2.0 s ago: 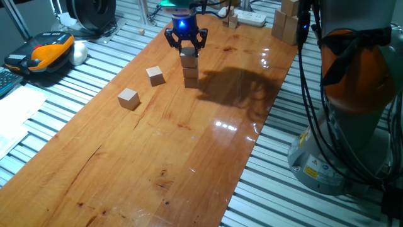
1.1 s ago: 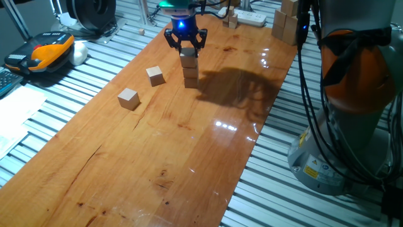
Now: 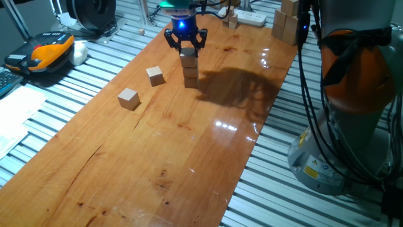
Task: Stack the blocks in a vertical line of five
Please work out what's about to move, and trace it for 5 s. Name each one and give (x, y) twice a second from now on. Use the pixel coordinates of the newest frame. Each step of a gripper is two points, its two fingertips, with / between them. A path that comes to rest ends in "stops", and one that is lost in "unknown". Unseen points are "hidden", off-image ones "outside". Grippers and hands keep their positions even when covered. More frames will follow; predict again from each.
gripper: (182, 55)/(196, 55) (180, 54)/(198, 55) (180, 53)/(199, 54) (180, 53)/(199, 54) (180, 52)/(199, 53) (177, 50)/(201, 52) (178, 48)/(203, 49) (179, 45)/(203, 46) (181, 48)/(196, 47) (187, 49)/(190, 48) (185, 51)/(185, 51)

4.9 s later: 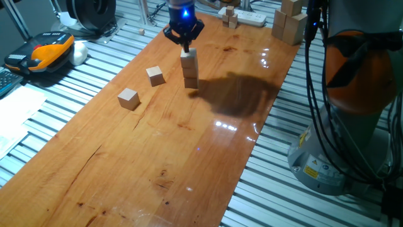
gripper: (186, 50)/(186, 50) (176, 55)/(176, 55) (168, 60)/(168, 60) (164, 66)/(164, 66) (161, 68)/(161, 68) (160, 70)/(160, 70) stops

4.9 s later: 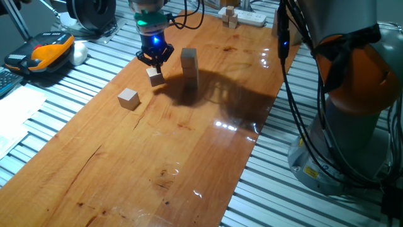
gripper: (158, 71)/(158, 71) (158, 71)/(158, 71) (158, 71)/(158, 71) (158, 70)/(158, 70) (158, 71)/(158, 71) (155, 66)/(155, 66) (149, 61)/(149, 61) (150, 62)/(150, 62) (147, 65)/(152, 64) (142, 66)/(157, 63) (142, 67)/(160, 64)

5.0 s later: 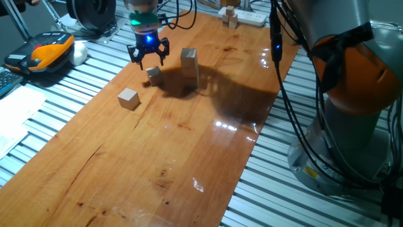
gripper: (142, 67)/(160, 64) (142, 68)/(160, 65) (142, 70)/(160, 66) (144, 72)/(161, 68) (144, 72)/(162, 68) (145, 74)/(162, 70) (147, 75)/(164, 71) stops

